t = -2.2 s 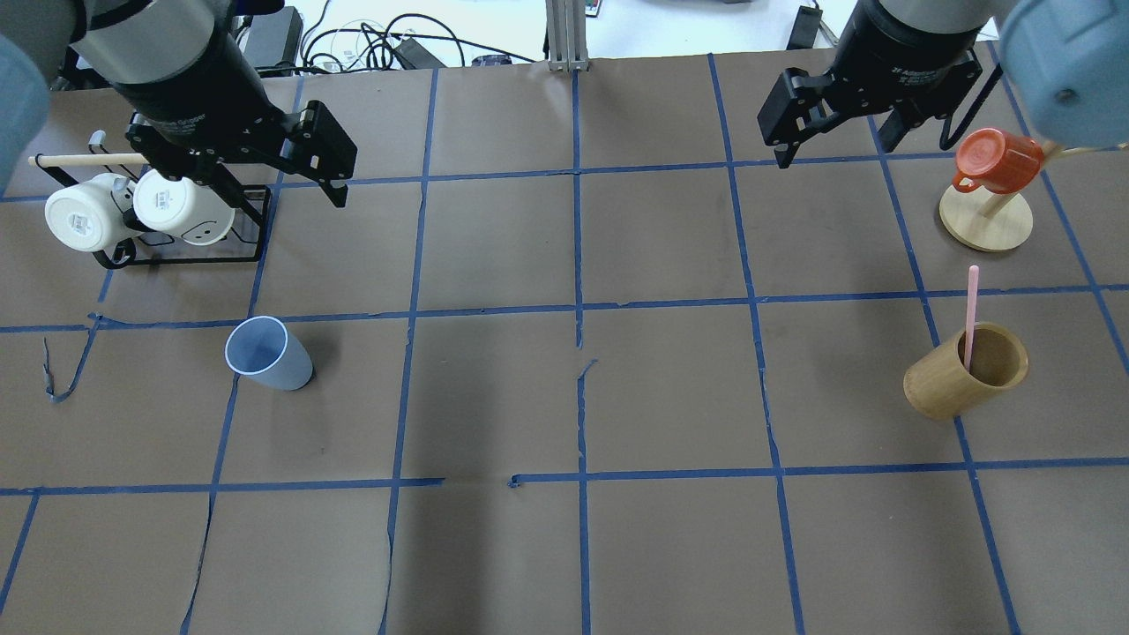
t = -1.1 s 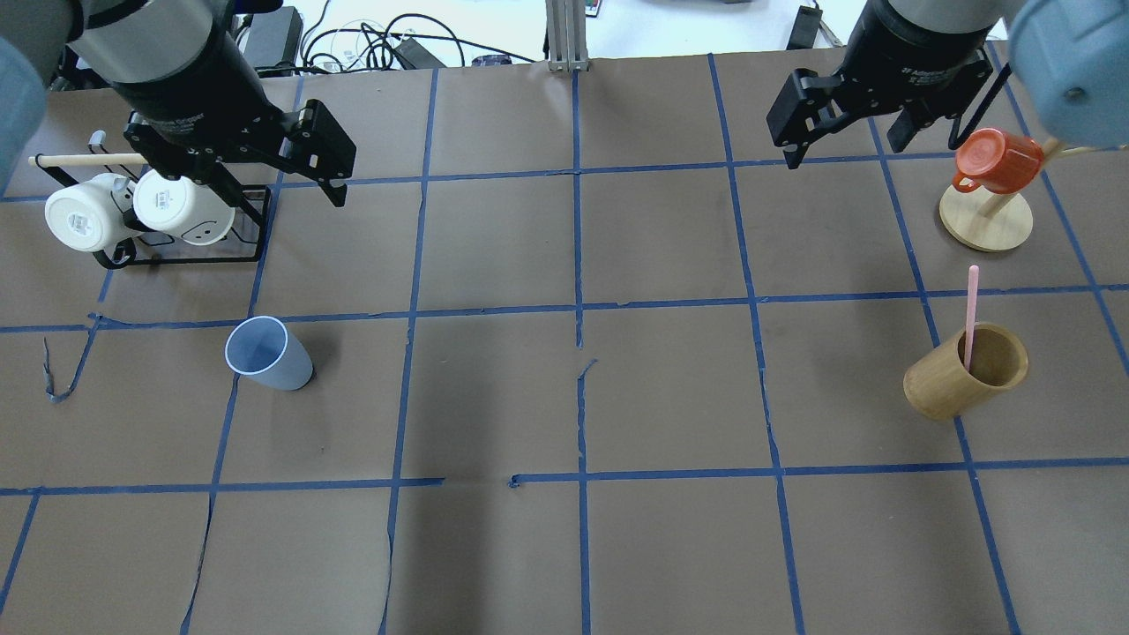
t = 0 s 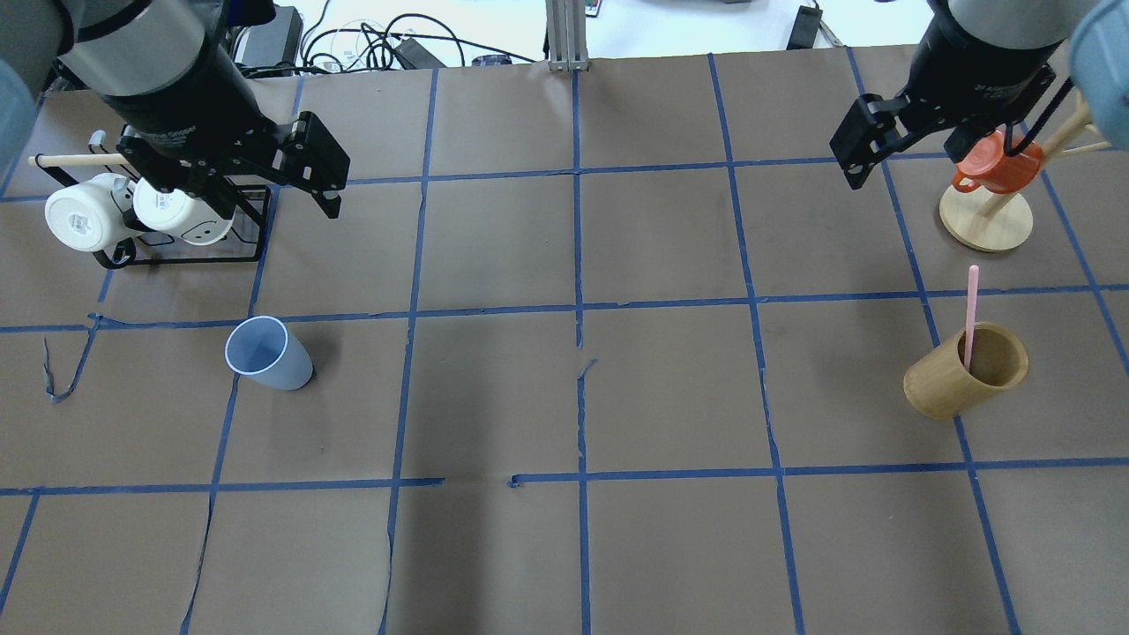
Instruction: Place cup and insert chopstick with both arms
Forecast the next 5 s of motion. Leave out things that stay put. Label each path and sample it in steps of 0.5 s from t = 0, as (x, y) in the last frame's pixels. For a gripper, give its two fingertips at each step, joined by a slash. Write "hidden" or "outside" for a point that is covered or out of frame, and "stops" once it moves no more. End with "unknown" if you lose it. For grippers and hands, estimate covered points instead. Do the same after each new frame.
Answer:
light blue cup: (268, 353) (268, 353) (268, 353) (271, 350) (275, 345) (273, 344) (271, 344) (270, 346) (284, 340) (370, 302) (502, 237)
pink chopstick: (968, 332) (968, 332) (968, 332) (968, 332) (968, 332) (968, 332) (968, 332) (968, 332) (969, 332) (977, 330) (1017, 301)
robot's left gripper: (237, 215)/(333, 212) (235, 297)/(317, 297) (232, 364)/(296, 364) (244, 366)/(297, 366) (254, 364)/(293, 364) (262, 365)/(291, 365) (259, 363)/(298, 363) (248, 358)/(311, 361) (279, 358)/(295, 359) (388, 292)/(391, 292) (531, 229)/(534, 229)
robot's right gripper: (856, 180)/(949, 157) (905, 192)/(994, 167) (947, 229)/(1023, 195) (952, 263)/(1016, 221) (957, 286)/(1012, 236) (950, 297)/(993, 248) (959, 296)/(988, 261) (953, 294)/(975, 274) (957, 289)/(970, 279) (967, 278)/(973, 274) (1008, 240)/(1014, 236)

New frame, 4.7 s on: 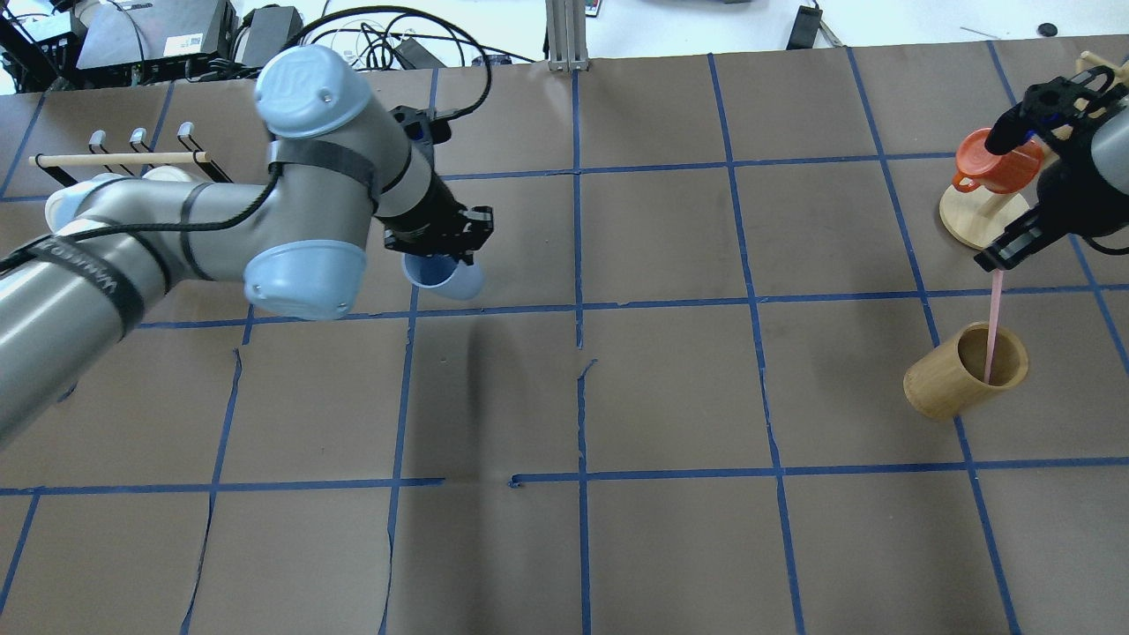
light blue cup: (443, 268) (541, 219) (579, 213) (584, 210) stops
pink chopstick: (993, 323) (1028, 282) (1008, 239) (928, 213) (831, 185) (715, 166) (642, 152) (603, 141) (588, 148) (587, 163) (587, 171)
robot's left gripper: (459, 261)/(461, 260) (565, 214)/(568, 213) (593, 211)/(603, 210) (574, 185)/(634, 174) (539, 140)/(612, 127) (415, 172)/(500, 153) (340, 242)/(431, 240) (316, 235)/(404, 242) stops
robot's right gripper: (982, 264)/(988, 260) (1028, 213)/(1034, 209) (1016, 159)/(1022, 155) (946, 140)/(953, 137) (832, 109)/(839, 106) (716, 97)/(723, 94) (641, 89)/(647, 86) (601, 79)/(607, 76) (587, 88)/(593, 85) (587, 109)/(593, 106) (587, 119)/(593, 117)

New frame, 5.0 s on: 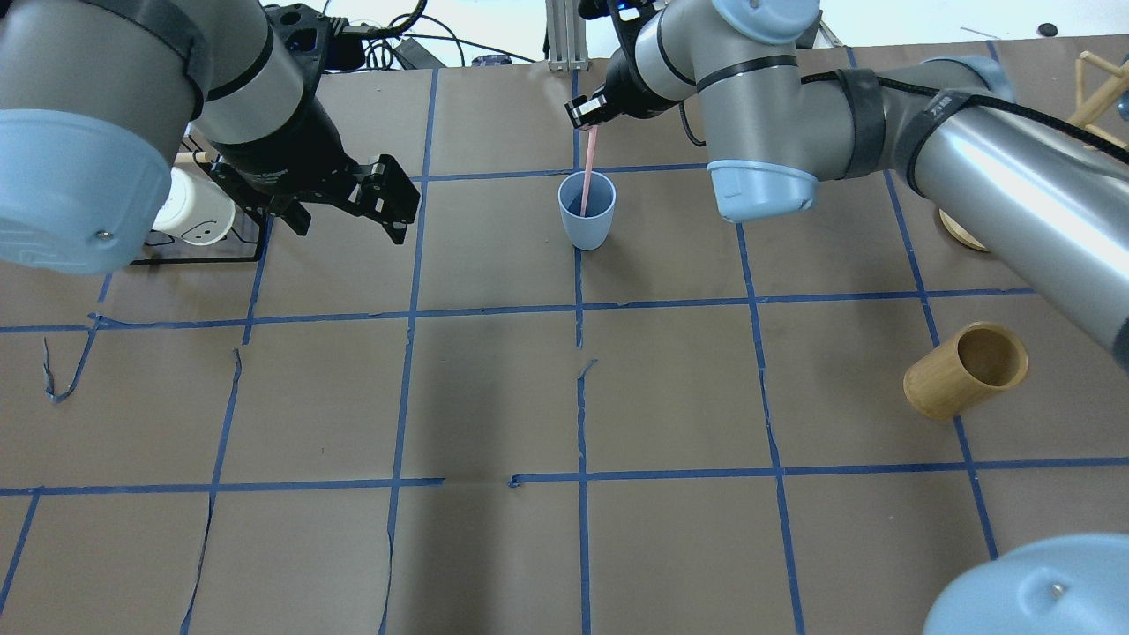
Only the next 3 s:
robot's right gripper: (587, 119)/(593, 117) (578, 104)/(607, 97) (633, 85)/(685, 79) (754, 150)/(815, 147) (784, 179)/(874, 172) (801, 199)/(898, 190) (805, 167)/(903, 156)

